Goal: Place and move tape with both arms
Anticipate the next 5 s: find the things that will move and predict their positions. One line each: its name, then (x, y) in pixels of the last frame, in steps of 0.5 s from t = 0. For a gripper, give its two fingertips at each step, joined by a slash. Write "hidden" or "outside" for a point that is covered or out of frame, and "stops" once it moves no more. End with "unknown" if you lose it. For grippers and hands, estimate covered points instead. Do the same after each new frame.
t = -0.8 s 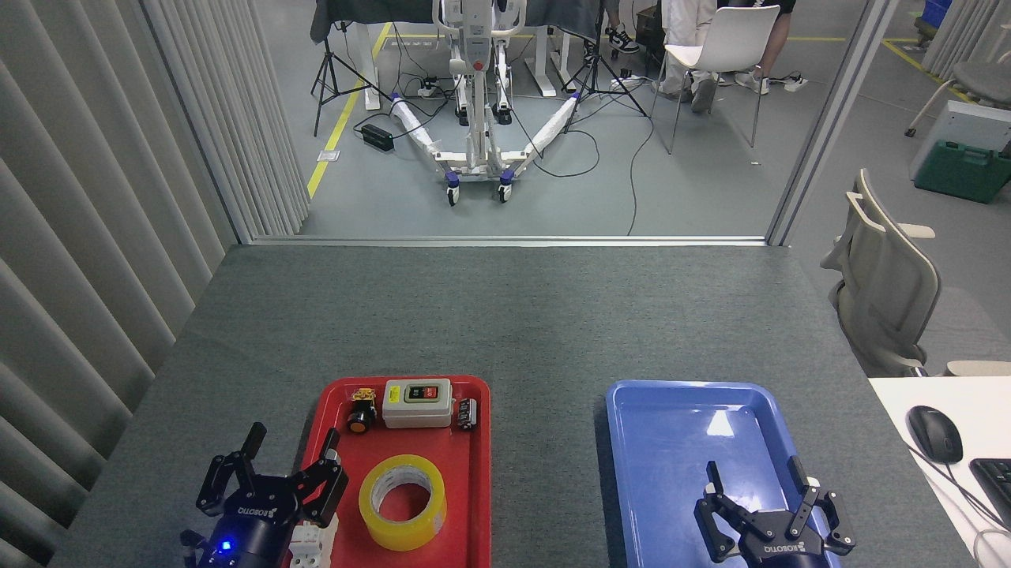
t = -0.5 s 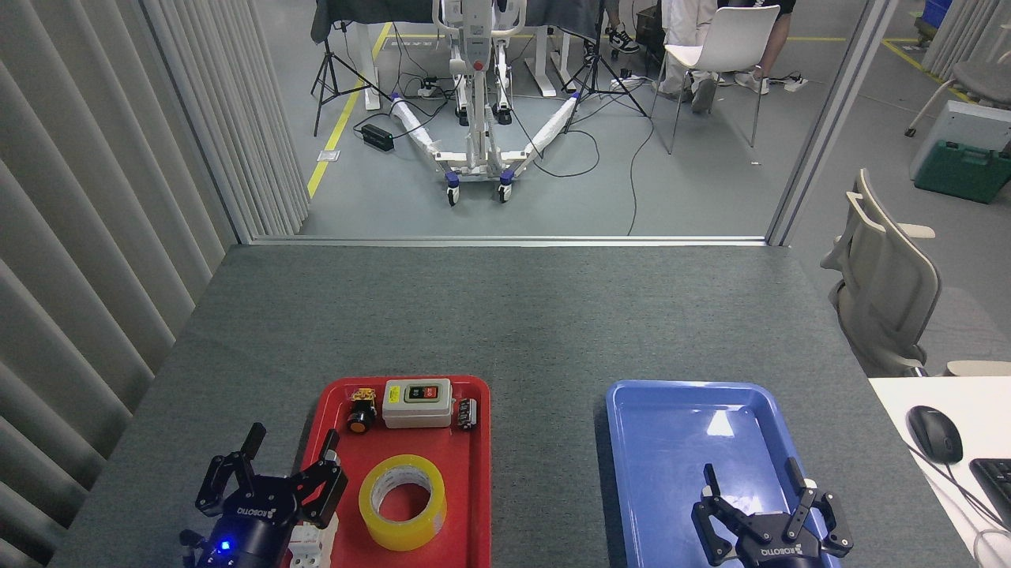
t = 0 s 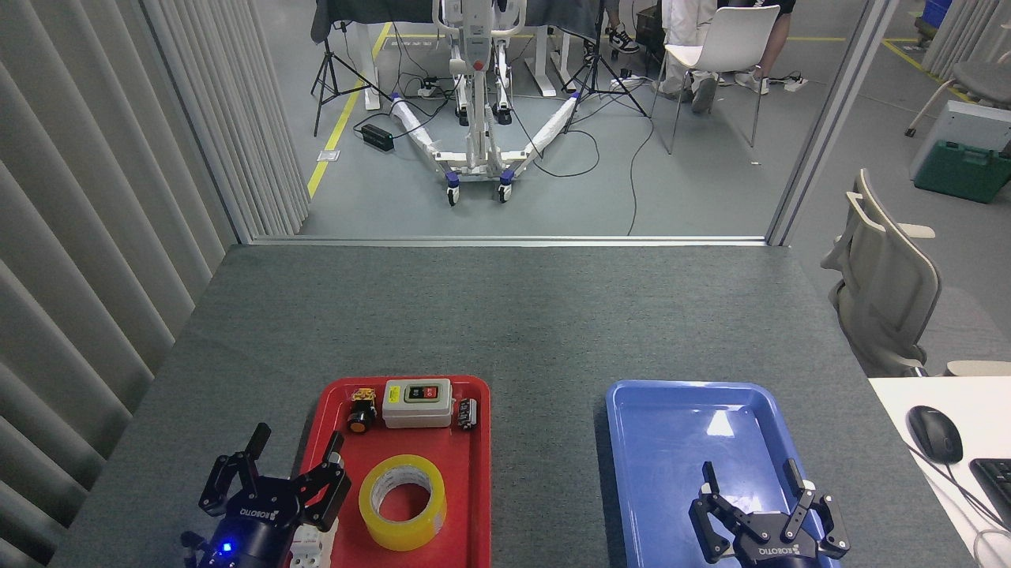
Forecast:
yellow tape roll: (403, 502) (403, 502) (403, 502) (403, 502) (403, 502) (403, 502) (404, 503) (432, 447) (470, 391) (552, 439) (584, 464)
robot's left gripper: (267, 422)/(335, 429) (273, 415)/(339, 420) (299, 421)/(360, 429) (322, 462)/(380, 481) (328, 456)/(384, 476) (349, 473)/(396, 492) (370, 489)/(397, 499) (392, 476)/(392, 476) (451, 380)/(451, 380) (563, 433)/(563, 433) (585, 451)/(585, 451)
robot's right gripper: (784, 460)/(709, 464) (785, 458)/(710, 461) (784, 459)/(710, 462) (781, 459)/(707, 462) (782, 463)/(708, 467) (795, 466)/(719, 467) (801, 466)/(725, 467) (805, 466)/(729, 468) (785, 464)/(711, 473) (749, 465)/(681, 487) (739, 478)/(685, 533)

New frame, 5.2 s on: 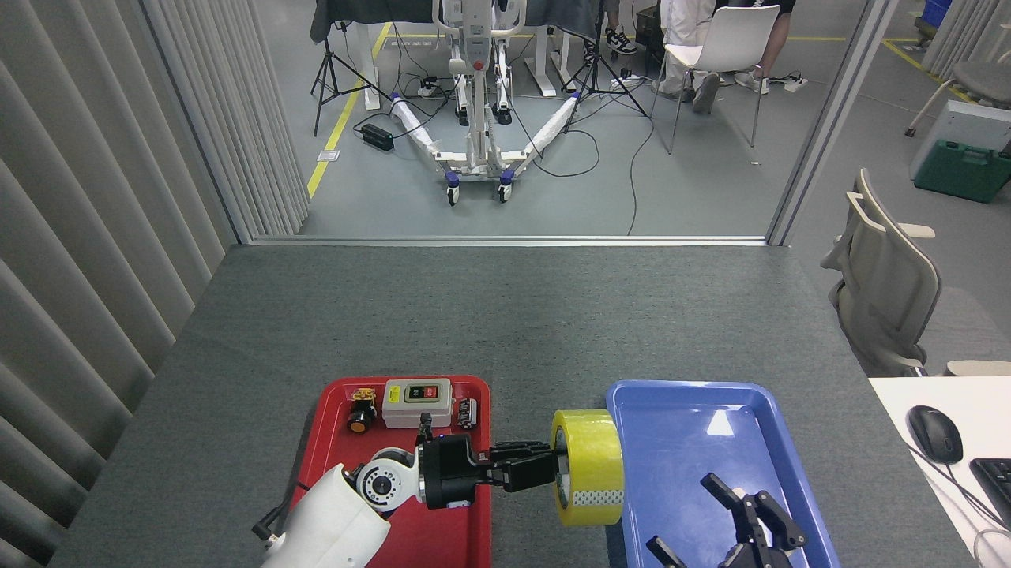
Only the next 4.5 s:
yellow tape roll: (588, 467) (599, 487) (599, 485) (609, 487) (655, 485) (721, 466) (727, 488) (726, 501) stops
robot's left gripper: (587, 454)/(587, 454) (598, 473)/(598, 473) (600, 477)/(602, 478) (577, 474)/(591, 490) (443, 384)/(457, 384) (252, 391)/(317, 394) (235, 404)/(303, 405) (235, 407)/(302, 406) (240, 407)/(307, 406) (264, 393)/(327, 394)
robot's right gripper: (705, 476)/(655, 534) (619, 495)/(583, 549) (603, 511)/(589, 532) (604, 515)/(597, 525) (622, 515)/(620, 519) (689, 469)/(682, 470) (695, 491)/(673, 491) (731, 449)/(666, 450) (734, 428)/(664, 436) (728, 434)/(658, 438)

